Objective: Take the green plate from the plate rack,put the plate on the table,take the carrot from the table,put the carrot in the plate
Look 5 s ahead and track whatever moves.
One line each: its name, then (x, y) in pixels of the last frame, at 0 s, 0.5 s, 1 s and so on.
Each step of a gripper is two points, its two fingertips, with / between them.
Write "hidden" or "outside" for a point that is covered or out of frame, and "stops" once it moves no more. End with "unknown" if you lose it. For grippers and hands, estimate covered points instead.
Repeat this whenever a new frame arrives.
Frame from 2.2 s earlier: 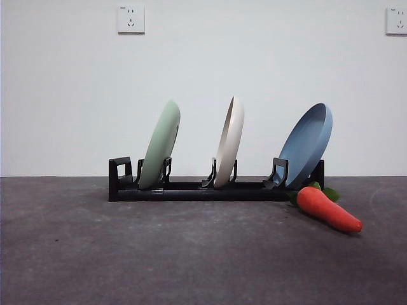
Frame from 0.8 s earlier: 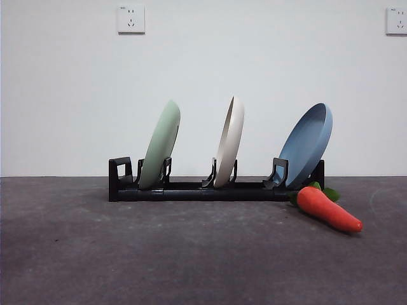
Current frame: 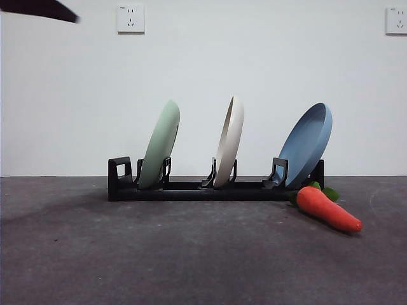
green plate: (160, 145) (160, 145) (160, 145) (160, 141) (156, 102) (154, 52) (172, 144) (184, 209) (183, 217) stops
left gripper: (79, 20)/(109, 0) (147, 92)/(183, 80) (156, 121)/(183, 115) (166, 116)/(178, 117) (165, 108)/(175, 110) outside (179, 140)/(184, 152) (185, 212)/(188, 225) (197, 186)/(209, 212) outside outside
right gripper: outside outside outside outside outside outside outside outside outside (338, 92)/(394, 121) (301, 171)/(356, 179)

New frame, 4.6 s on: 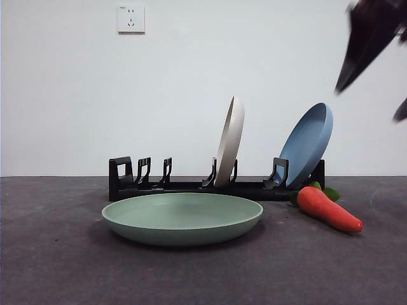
orange carrot with green leaves: (326, 208) (326, 208) (326, 208) (328, 201) (256, 205) (195, 208) stops
right gripper: (338, 92)/(394, 121) (290, 193)/(345, 196) (294, 212)/(339, 208) (305, 205)/(332, 195) (235, 209)/(264, 201) (173, 210)/(209, 206) (181, 168)/(239, 183) (259, 32)/(329, 79) outside outside outside

